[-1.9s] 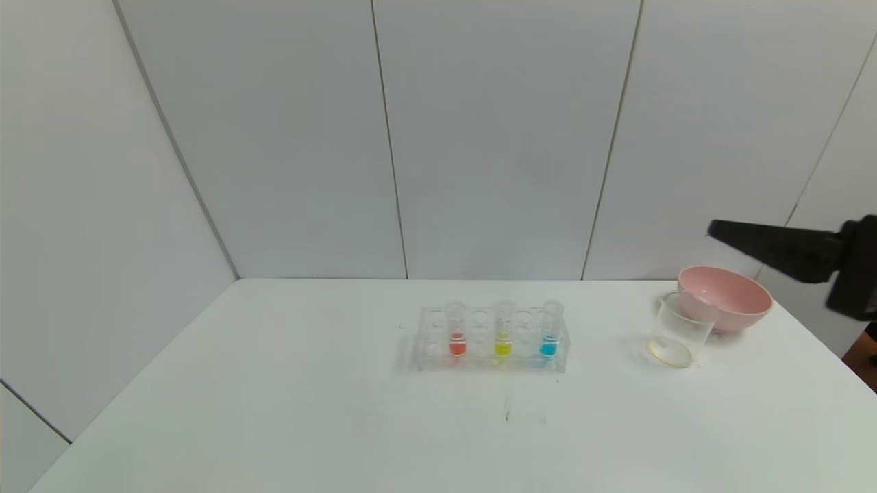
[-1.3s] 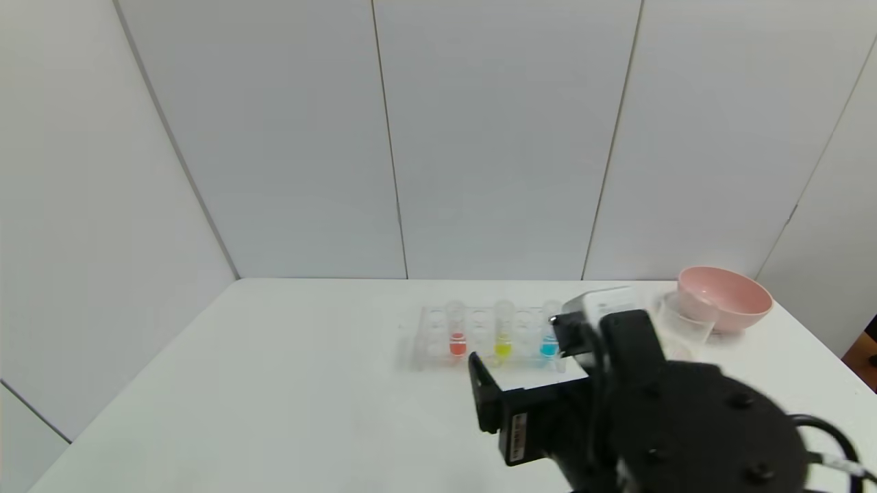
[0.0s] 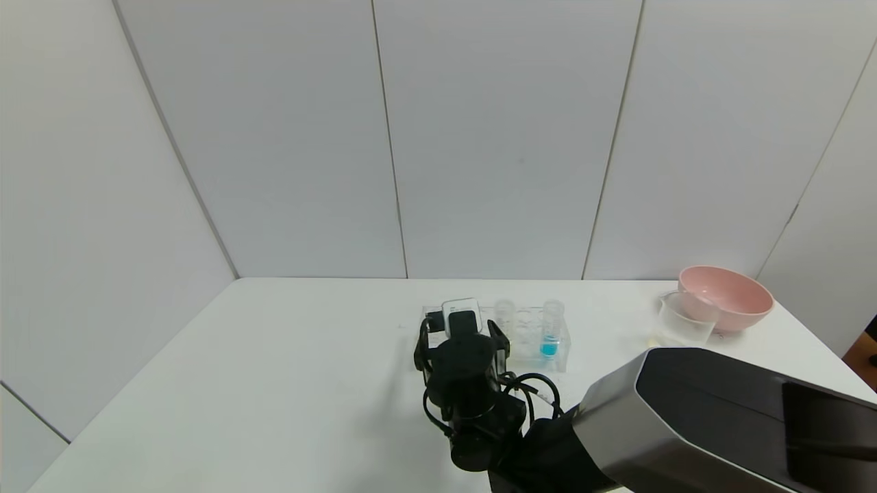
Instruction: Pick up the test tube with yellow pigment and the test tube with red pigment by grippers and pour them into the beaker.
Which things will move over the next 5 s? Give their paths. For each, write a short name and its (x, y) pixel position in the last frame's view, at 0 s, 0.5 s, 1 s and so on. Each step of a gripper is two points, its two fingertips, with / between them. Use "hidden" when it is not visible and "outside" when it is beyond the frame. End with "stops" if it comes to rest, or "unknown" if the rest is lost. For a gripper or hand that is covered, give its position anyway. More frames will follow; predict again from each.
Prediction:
test tube with red pigment: hidden hidden hidden hidden hidden hidden (589, 188) (696, 188) (772, 192) (766, 223) (754, 246)
robot's right gripper: (430, 331)/(490, 324) (438, 323)/(480, 318) (449, 324)/(464, 323) (447, 323)/(462, 321) (448, 309)/(463, 308) (457, 243)/(475, 243) (536, 188)/(556, 188) (688, 183)/(709, 184) (762, 192)/(780, 188) (752, 227)/(768, 219) (741, 250)/(757, 242)

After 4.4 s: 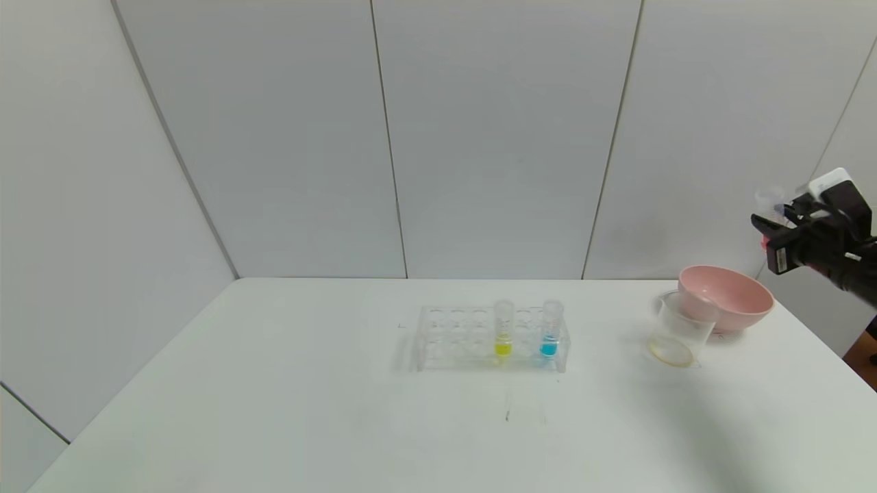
test tube with red pigment: (769, 218) (757, 243) (743, 253) (736, 256) (737, 261) (746, 266) (744, 270) (739, 273) (734, 275) stops
robot's right gripper: (757, 221)/(774, 213) (743, 248)/(759, 240) (728, 258)/(742, 250) (722, 261)/(736, 251) (722, 266)/(734, 255) (735, 270)/(747, 258) (732, 276)/(742, 263) (725, 277)/(734, 264) (725, 281)/(733, 267) stops

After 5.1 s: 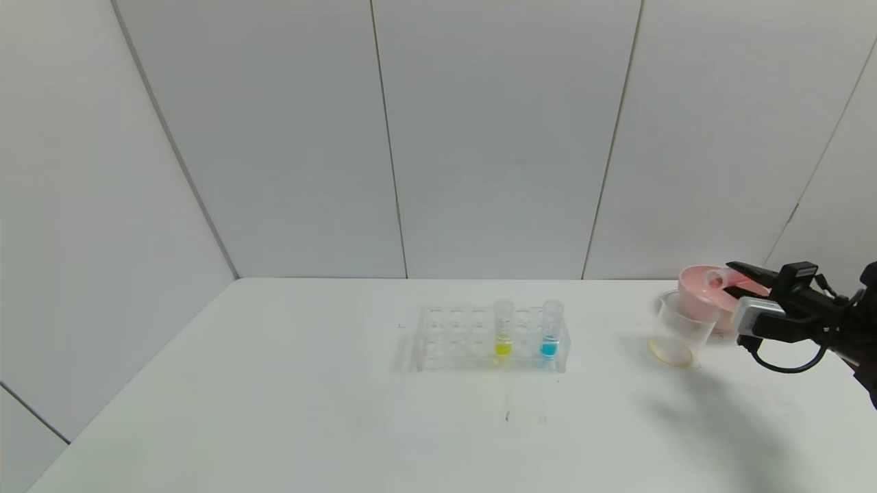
test tube with red pigment: (733, 278) (730, 281) (726, 283) (728, 282) (730, 280) (729, 276) (730, 274) (730, 274) (747, 253) (752, 249) (728, 269)
robot's right gripper: (724, 284)/(729, 270) (717, 284)/(722, 270) (717, 289)/(721, 276) (720, 290)/(725, 276) (722, 286)/(726, 272) (723, 282)/(726, 269) (723, 281)/(726, 267) (723, 281)/(726, 267) (734, 268)/(745, 255) (744, 247)/(759, 242) (731, 262)/(757, 256)

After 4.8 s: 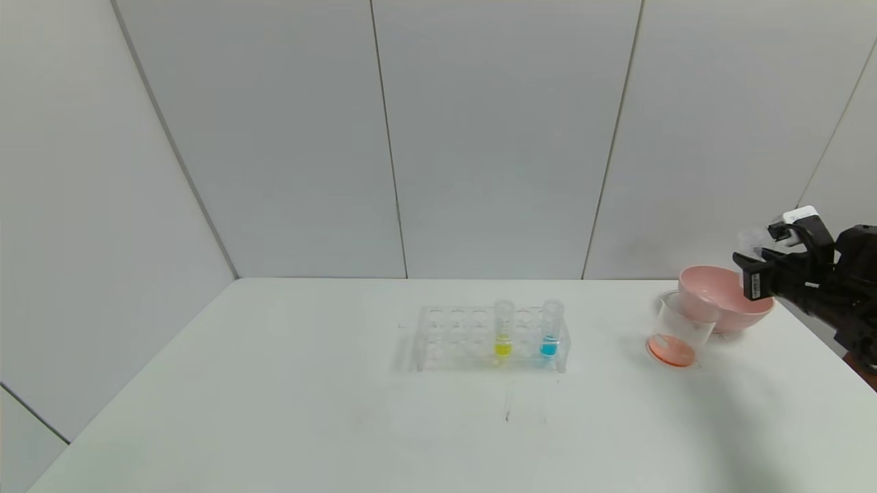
test tube with red pigment: (750, 255) (701, 288) (707, 293) stops
robot's right gripper: (739, 259)/(754, 255) (724, 267)/(763, 257) (737, 268)/(791, 266) (709, 303)/(768, 301) (646, 337)/(712, 327) (585, 378)/(660, 366) (517, 360)/(589, 352) (489, 338)/(554, 331) (482, 330)/(541, 324) (482, 328)/(538, 324) (497, 323)/(526, 321)

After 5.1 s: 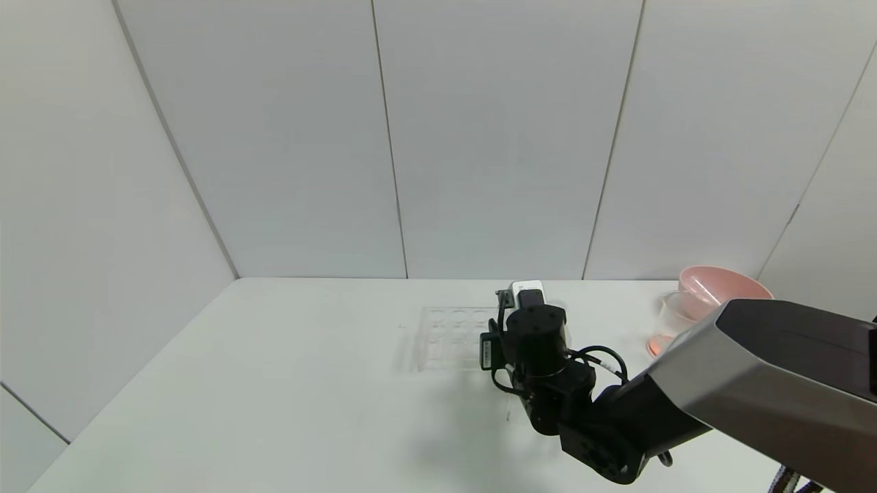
test tube with yellow pigment: hidden hidden hidden hidden (632, 196) (679, 208) (727, 221) (771, 234) (762, 248) (744, 262) (731, 273)
robot's right gripper: (501, 323)/(521, 321) (502, 321)/(517, 320) (502, 313)/(517, 313) (510, 277)/(527, 276) (612, 195)/(632, 195) (752, 180)/(774, 180) (800, 196)/(821, 189) (752, 234)/(769, 224) (744, 254)/(758, 242) (729, 267)/(742, 254) (716, 280)/(727, 266)

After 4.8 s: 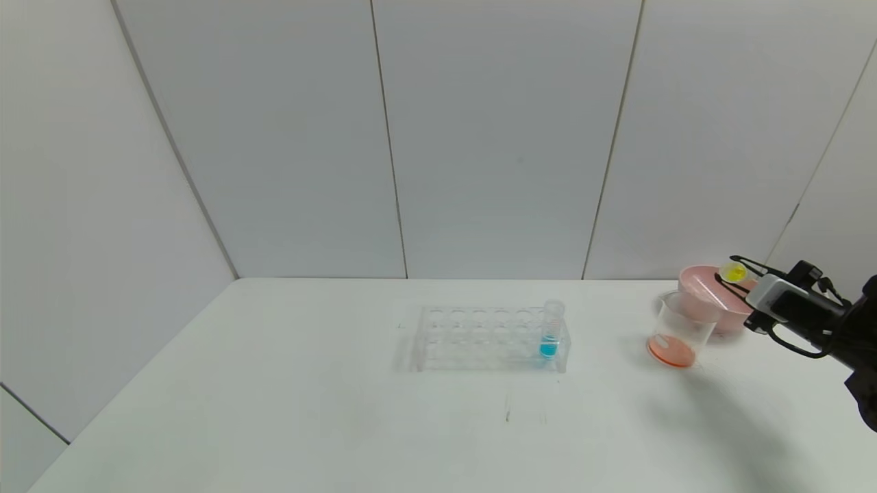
test tube with yellow pigment: (733, 271) (728, 275) (723, 277) (718, 278) (714, 279) (714, 277) (719, 275) (721, 273) stops
robot's right gripper: (720, 277)/(732, 263) (714, 281)/(725, 267) (711, 282)/(721, 269) (707, 282)/(717, 268) (701, 281)/(710, 267) (704, 284)/(712, 270) (711, 278)/(718, 264) (714, 276)/(721, 262) stops

